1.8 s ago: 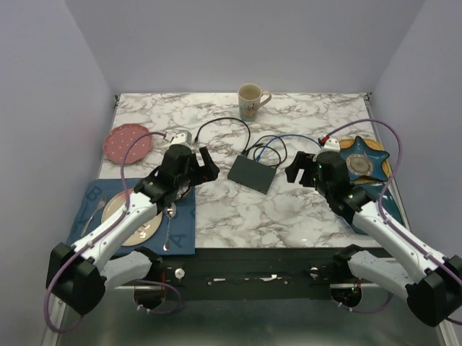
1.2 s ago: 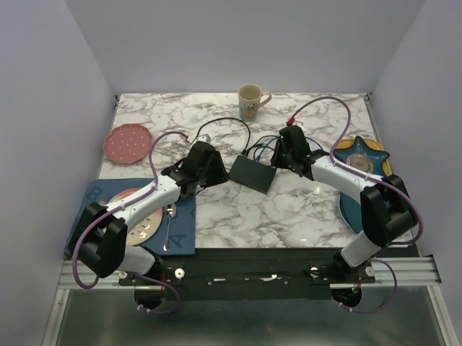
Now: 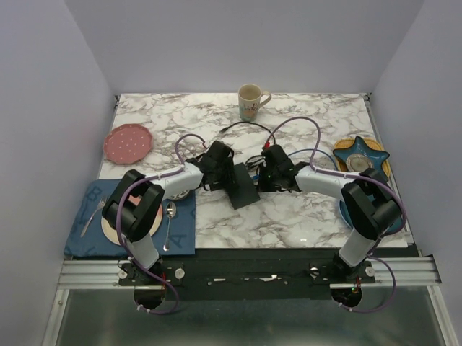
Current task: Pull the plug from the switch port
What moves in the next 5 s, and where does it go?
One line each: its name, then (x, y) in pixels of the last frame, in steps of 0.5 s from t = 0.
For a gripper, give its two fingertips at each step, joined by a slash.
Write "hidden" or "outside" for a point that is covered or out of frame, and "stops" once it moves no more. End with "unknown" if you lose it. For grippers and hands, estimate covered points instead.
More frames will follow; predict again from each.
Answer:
black network switch: (240, 186) (231, 186) (227, 186) (227, 186) (228, 184) (240, 171) (246, 158) (245, 157) (245, 156) (238, 150) (238, 150)
short black cable: (256, 136) (266, 143) (269, 145) (269, 145) (275, 153) (290, 188) (286, 208) (284, 208) (284, 208) (284, 196) (283, 195)
coiled black cable: (269, 169) (267, 180) (266, 183) (266, 183) (264, 188) (255, 196) (240, 194) (236, 191) (235, 191) (234, 187) (234, 187)
blue ethernet cable: (300, 160) (296, 165) (293, 167) (293, 167) (293, 172) (296, 184) (271, 218) (237, 225) (232, 225) (232, 218) (230, 218)
robot's left gripper: (225, 188)/(238, 185) (215, 182)/(228, 179) (213, 180)/(226, 178) (219, 203)/(219, 203) (228, 211)/(228, 211) (231, 198)/(231, 198) (229, 169)/(229, 169) (216, 156)/(217, 156) (217, 169)/(221, 168) (221, 165)/(225, 164) (224, 146)/(229, 144)
robot's right gripper: (257, 190)/(257, 190) (243, 194)/(243, 194) (256, 157)/(258, 157) (260, 156)/(260, 156) (264, 169)/(264, 169) (272, 186)/(273, 186) (260, 193)/(260, 193) (262, 172)/(270, 173) (264, 178)/(265, 178) (261, 161)/(263, 161) (262, 159)/(269, 161)

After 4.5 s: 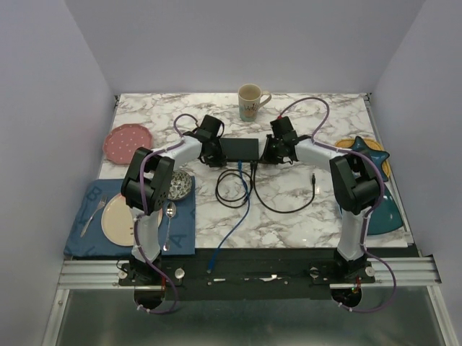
robot's left gripper: (221, 165)/(225, 164) (222, 148)/(228, 146) (240, 147)/(247, 143) (243, 149)/(245, 148) (241, 153)/(241, 153) stops
robot's right gripper: (261, 161)/(262, 162) (263, 160)/(270, 162) (258, 162)/(270, 170) (260, 164)/(266, 170) (257, 163)/(261, 168) (256, 160)/(259, 164) stops

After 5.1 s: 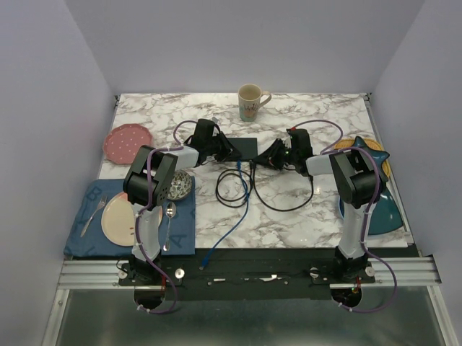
short black cable: (283, 195) (282, 195) (282, 195) (282, 195) (282, 195) (282, 195) (282, 197) (290, 194) (307, 194) (310, 199) (310, 200)
robot's left gripper: (239, 154)/(240, 154) (239, 155)/(240, 154) (239, 155)/(240, 154) (239, 155)/(240, 154) (239, 155)/(240, 155) (244, 169)/(245, 168) (246, 167)/(247, 166) (236, 160)/(240, 158) (237, 176)/(245, 172) (224, 175)/(233, 172) (214, 166)/(221, 162)
robot's right gripper: (255, 160)/(257, 162) (252, 159)/(257, 163) (253, 161)/(255, 164) (252, 160)/(254, 163) (253, 162)/(254, 163) (254, 162)/(255, 163) (253, 166)/(254, 166) (265, 161)/(266, 161) (287, 151)/(289, 151) (295, 153)/(312, 162) (260, 162)/(263, 163)

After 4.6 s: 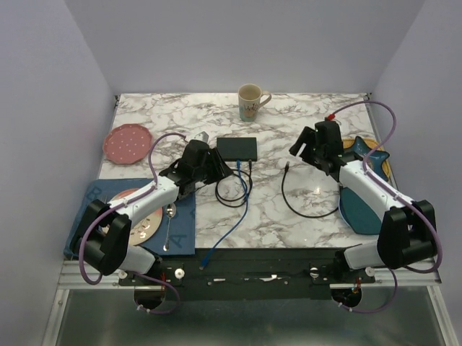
robot's left gripper: (223, 175)/(232, 172) (214, 161)/(221, 157) (229, 148)/(234, 145) (234, 145)/(238, 142) (237, 149)/(241, 146) (234, 150)/(237, 147) stops
robot's right gripper: (291, 150)/(307, 158) (257, 166)/(260, 167) (252, 166)/(256, 168) (256, 166)/(260, 169) (258, 165)/(262, 168) (249, 161)/(256, 167) (248, 159)/(252, 164) stops

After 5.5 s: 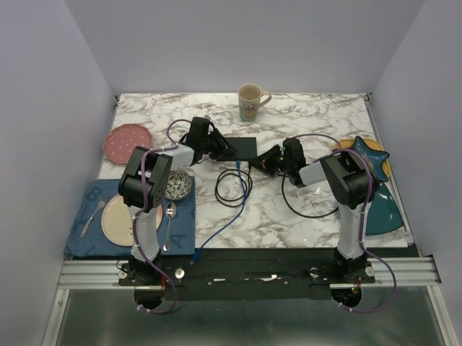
coiled black cable: (234, 187) (234, 187) (234, 188) (238, 196) (259, 199) (283, 209) (299, 203) stops
robot's left gripper: (232, 153)/(235, 150) (238, 167)/(241, 164) (239, 165)/(242, 162) (235, 166)/(238, 162) (221, 156)/(225, 152) (217, 162)/(222, 159) (216, 163)/(222, 158) (210, 163)/(225, 152) (198, 162)/(214, 149) (212, 162)/(221, 154) (208, 148)/(215, 140)
robot's right gripper: (251, 161)/(251, 162) (251, 161)/(251, 162) (251, 165)/(251, 166) (258, 169)/(258, 169) (284, 169)/(285, 169) (313, 172)/(314, 172) (307, 162)/(325, 169) (273, 142)/(294, 144) (263, 141)/(278, 148) (258, 136)/(259, 136) (263, 141)/(263, 141)

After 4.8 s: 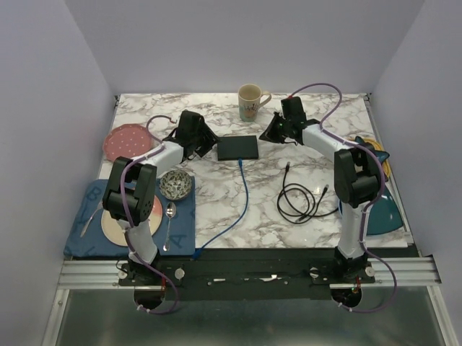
black network switch: (238, 148) (238, 148) (244, 150) (249, 159) (250, 164) stops
blue ethernet cable: (227, 214) (227, 214) (229, 216) (223, 224) (220, 227) stops
robot's left gripper: (211, 148)/(219, 140) (210, 151)/(215, 146) (216, 150)/(221, 145) (225, 158)/(230, 154) (215, 165)/(229, 153) (233, 172)/(242, 163) (237, 179)/(244, 170) (241, 180)/(247, 174) (243, 178)/(247, 173) (244, 177)/(248, 173) (246, 175)/(248, 173)
robot's right gripper: (260, 138)/(260, 138) (263, 150)/(263, 150) (263, 152)/(263, 152) (271, 171)/(271, 171) (266, 156)/(266, 156) (254, 168)/(254, 168) stops

